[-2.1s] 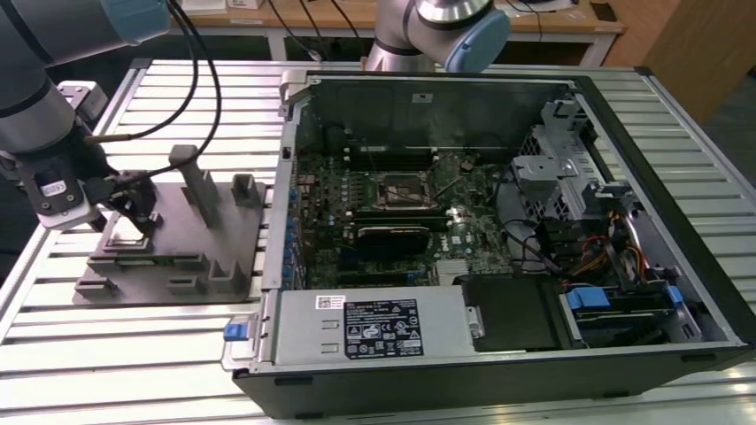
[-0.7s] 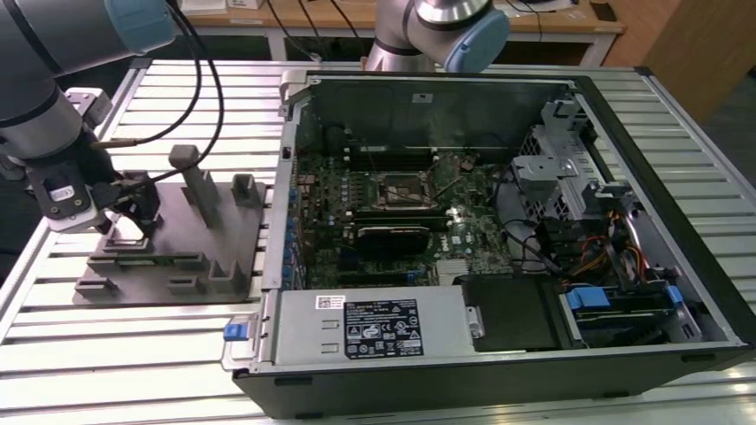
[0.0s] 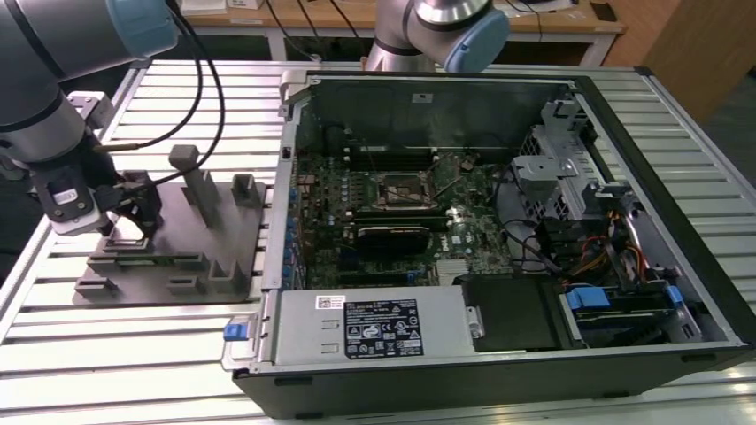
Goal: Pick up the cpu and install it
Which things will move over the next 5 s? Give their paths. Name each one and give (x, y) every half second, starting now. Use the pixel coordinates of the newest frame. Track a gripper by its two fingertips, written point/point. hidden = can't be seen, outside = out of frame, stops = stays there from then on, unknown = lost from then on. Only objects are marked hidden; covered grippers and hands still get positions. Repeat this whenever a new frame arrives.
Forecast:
silver square CPU: (129, 231) (129, 231) (129, 231) (129, 231) (129, 231) (127, 230) (125, 227) (123, 224) (121, 222) (118, 218) (113, 211)
gripper: (152, 231)/(113, 230) (153, 231)/(114, 230) (153, 231)/(115, 230) (153, 231)/(114, 230) (150, 232)/(119, 231) (150, 232)/(119, 231) (149, 231)/(118, 230) (148, 227)/(116, 226) (145, 224)/(113, 223) (142, 218)/(109, 217) (138, 213)/(105, 212)

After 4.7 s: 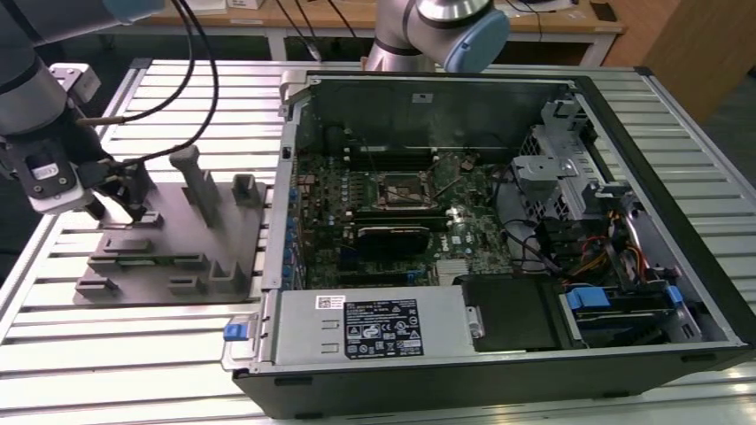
silver square CPU: (116, 215) (112, 209) (107, 203) (103, 196) (98, 188) (93, 182) (88, 174) (84, 166) (79, 158) (74, 149) (69, 141)
gripper: (140, 216)/(107, 215) (137, 211)/(103, 210) (134, 205)/(100, 204) (130, 198)/(95, 197) (125, 191)/(90, 190) (121, 184)/(85, 183) (117, 176)/(80, 176) (113, 168)/(75, 168) (108, 160)/(70, 160) (103, 152)/(65, 152) (99, 143)/(59, 143)

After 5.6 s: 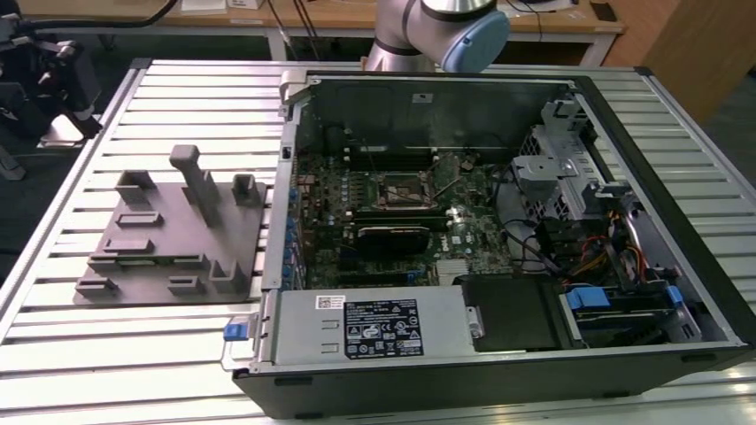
silver square CPU: (61, 131) (57, 125) (56, 120) (58, 119) (63, 119) (71, 119) (81, 119) (90, 119) (99, 118) (109, 118) (118, 118)
gripper: (93, 134)/(53, 133) (89, 126)/(48, 125) (87, 121)/(45, 121) (88, 121)/(47, 121) (95, 121)/(54, 121) (102, 121)/(61, 121) (111, 121)/(70, 120) (119, 121)/(78, 120) (128, 120)/(87, 120) (137, 120)/(96, 120) (146, 120)/(105, 120)

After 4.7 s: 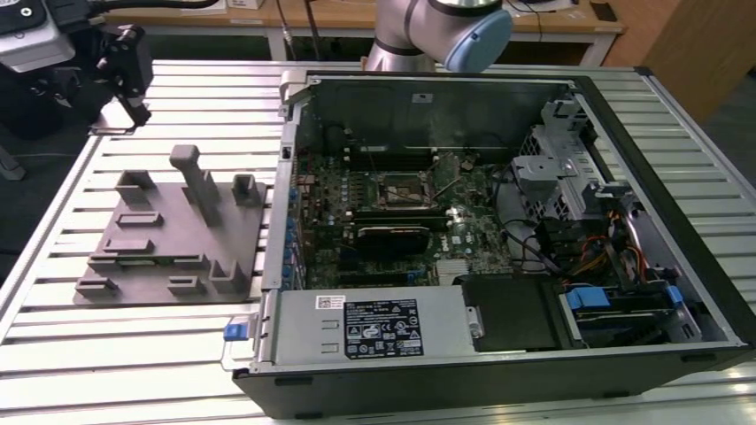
silver square CPU: (112, 118) (121, 118) (131, 118) (144, 117) (158, 117) (173, 117) (190, 117) (206, 117) (223, 117) (240, 117) (257, 117)
gripper: (141, 120)/(100, 120) (150, 120)/(109, 120) (160, 120)/(119, 120) (171, 120)/(130, 120) (184, 120)/(143, 120) (199, 120)/(158, 120) (214, 120)/(173, 120) (230, 120)/(190, 120) (247, 120)/(206, 120) (263, 120)/(223, 120) (279, 120)/(239, 120)

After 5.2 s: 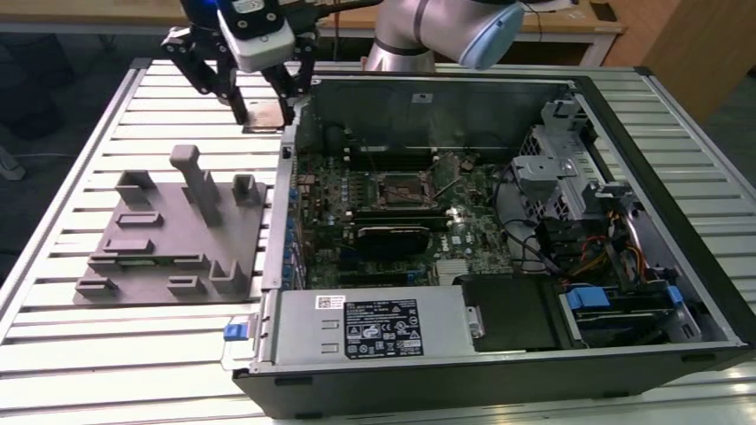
silver square CPU: (263, 117) (280, 116) (296, 116) (311, 116) (324, 116) (337, 116) (349, 118) (357, 124) (364, 129) (372, 135) (378, 141)
gripper: (286, 120)/(246, 120) (301, 120)/(261, 119) (316, 120)/(277, 119) (331, 120)/(291, 119) (345, 120)/(305, 119) (358, 120)/(318, 119) (370, 120)/(331, 120) (380, 126)/(342, 125) (388, 132)/(350, 131) (392, 138)/(355, 137) (396, 144)/(359, 144)

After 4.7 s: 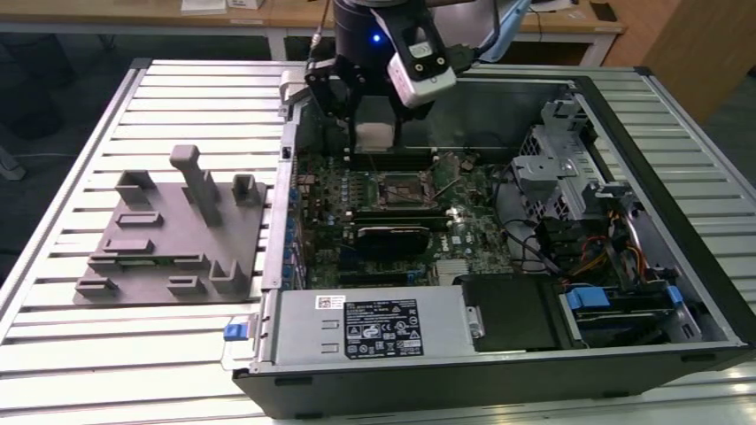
silver square CPU: (374, 137) (380, 144) (386, 149) (391, 152) (395, 155) (399, 159) (402, 161) (403, 161) stops
gripper: (393, 140)/(356, 139) (398, 147)/(361, 146) (404, 151)/(369, 150) (409, 156)/(374, 154) (413, 159)/(378, 157) (416, 162)/(381, 161) (420, 166)/(386, 164) stops

